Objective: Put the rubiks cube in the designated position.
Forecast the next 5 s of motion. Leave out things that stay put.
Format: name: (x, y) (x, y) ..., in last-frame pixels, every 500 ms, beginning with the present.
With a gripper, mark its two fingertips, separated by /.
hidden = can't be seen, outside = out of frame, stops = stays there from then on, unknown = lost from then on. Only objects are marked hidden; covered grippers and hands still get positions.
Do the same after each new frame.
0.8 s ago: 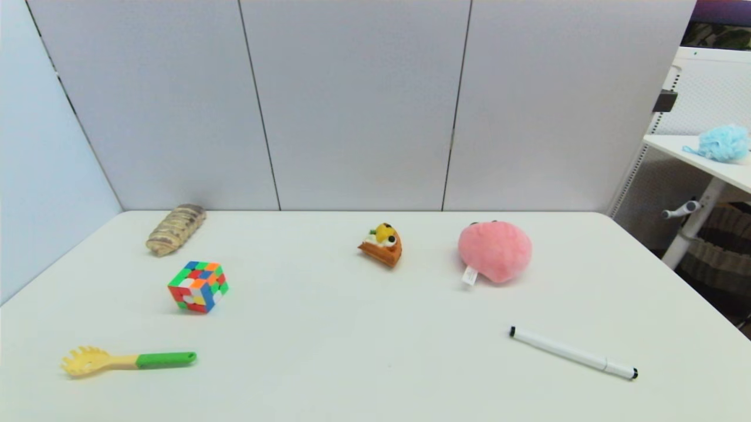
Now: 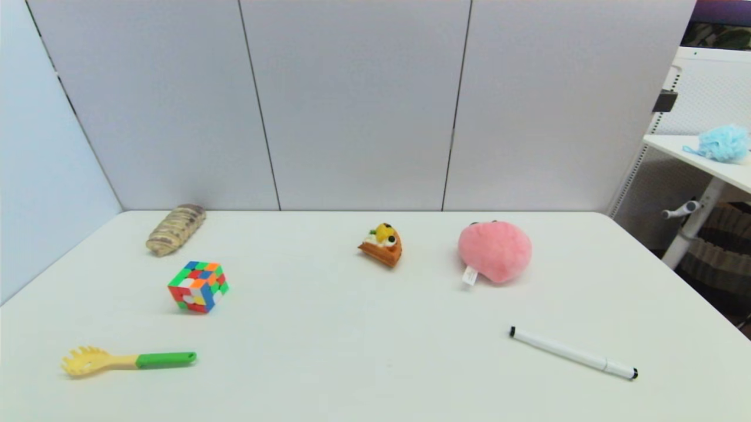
multicolored rubiks cube: (197, 287) (197, 287) (197, 287) (197, 287) (197, 287) (197, 287) (197, 287) (196, 285) (174, 259) (102, 203) (92, 204)
robot's left gripper: outside outside outside/(23, 257) (100, 177)/(175, 182) (166, 245)/(224, 253) (175, 265)/(224, 277) (182, 278)/(229, 290) (193, 283)/(222, 292) (185, 252)/(213, 260) (90, 199)/(127, 204) (83, 203)/(117, 204)

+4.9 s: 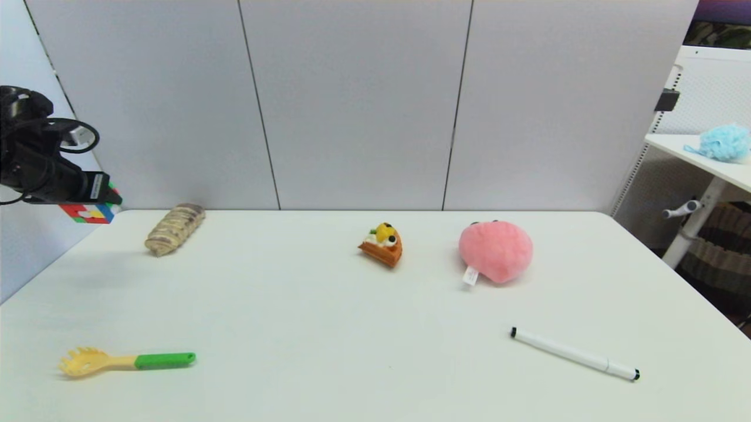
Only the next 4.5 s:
multicolored rubiks cube: (89, 200) (112, 226) (116, 232) (119, 236) stops
robot's left gripper: (81, 200)/(115, 202) (105, 226)/(135, 226) (107, 233)/(145, 233) (78, 182)/(129, 185) outside/(28, 96) outside outside outside outside outside

